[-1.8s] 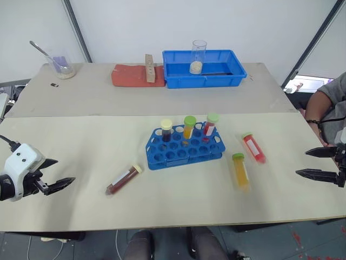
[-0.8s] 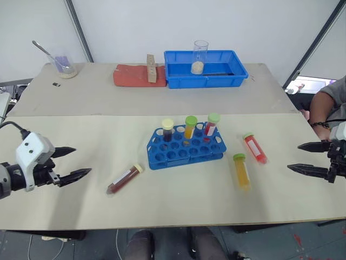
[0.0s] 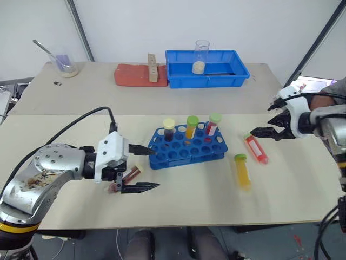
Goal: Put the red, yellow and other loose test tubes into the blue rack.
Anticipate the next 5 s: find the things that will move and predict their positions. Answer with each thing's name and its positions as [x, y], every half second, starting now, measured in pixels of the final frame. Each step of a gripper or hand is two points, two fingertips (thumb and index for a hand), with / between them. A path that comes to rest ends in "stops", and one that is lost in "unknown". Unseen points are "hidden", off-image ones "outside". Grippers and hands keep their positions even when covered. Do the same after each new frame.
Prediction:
red test tube with green cap: [255, 148] [255, 148] [260, 141] [253, 134] [230, 132] [218, 134] [216, 133] [216, 134] [218, 140] [218, 144] [222, 145]
left gripper: [157, 153]/[161, 185] [174, 155]/[173, 187] [169, 153]/[170, 184] [164, 151]/[166, 181] [164, 148]/[165, 178] [168, 148]/[168, 178] [168, 148]/[170, 178] [168, 147]/[172, 177] [170, 146]/[175, 175] [169, 149]/[172, 179] [171, 153]/[169, 186]
right gripper: [267, 122]/[250, 132] [259, 138]/[245, 148] [264, 137]/[252, 143] [257, 133]/[246, 138] [234, 131]/[223, 136] [221, 132]/[211, 137] [219, 129]/[209, 135] [220, 132]/[209, 135] [226, 134]/[210, 141] [246, 146]/[226, 151] [256, 155]/[236, 161]

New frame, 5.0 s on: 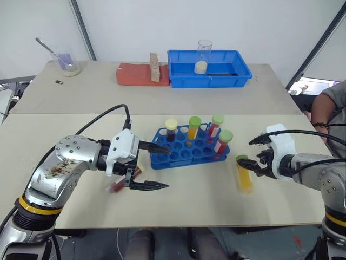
yellow test tube with green cap: [245, 174] [245, 172] [242, 176] [214, 155] [194, 137] [192, 137] [194, 147] [194, 147] [197, 147] stops
brown test tube with cream cap: [127, 179] [125, 179] [124, 179] [124, 179] [124, 179] [124, 179] [124, 179] [124, 179] [127, 177] [127, 177] [130, 156]
left gripper: [171, 153]/[169, 186] [175, 158]/[172, 192] [168, 156]/[166, 186] [157, 150]/[158, 179] [156, 148]/[159, 177] [156, 147]/[160, 175] [155, 145]/[161, 173] [135, 149]/[141, 175] [132, 163]/[139, 184] [133, 168]/[141, 182] [136, 147]/[142, 160]
right gripper: [256, 155]/[236, 161] [247, 160]/[235, 166] [242, 166]/[231, 172] [215, 145]/[203, 151] [198, 128]/[185, 133] [196, 128]/[183, 132] [198, 131]/[182, 141] [210, 144]/[192, 164] [207, 163]/[203, 195] [204, 165]/[203, 199] [212, 163]/[208, 195]
human hand: [327, 139]/[325, 144] [325, 137]/[323, 143] [323, 137]/[321, 142] [324, 138]/[322, 143] [323, 137]/[321, 142] [322, 137]/[321, 142] [321, 135]/[319, 140] [321, 135]/[319, 140] [325, 138]/[323, 144] [328, 140]/[325, 145] [330, 141]/[327, 146]

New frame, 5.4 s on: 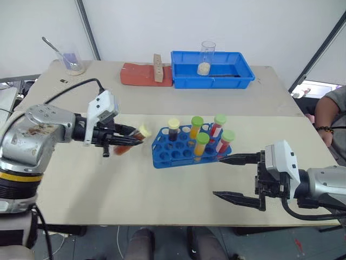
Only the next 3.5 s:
brown test tube with cream cap: [132, 140] [166, 141] [183, 141] [184, 141] [183, 142] [180, 144] [178, 146] [176, 150]
left gripper: [138, 131]/[144, 142] [169, 130]/[177, 140] [184, 129]/[193, 138] [186, 130]/[195, 139] [183, 132]/[193, 139] [180, 134]/[190, 141] [162, 138]/[174, 147] [125, 143]/[138, 162]
right gripper: [218, 160]/[212, 192] [226, 159]/[216, 188] [229, 159]/[217, 187] [231, 161]/[218, 187] [234, 161]/[220, 185] [234, 157]/[219, 181] [239, 155]/[225, 179] [252, 154]/[241, 181]

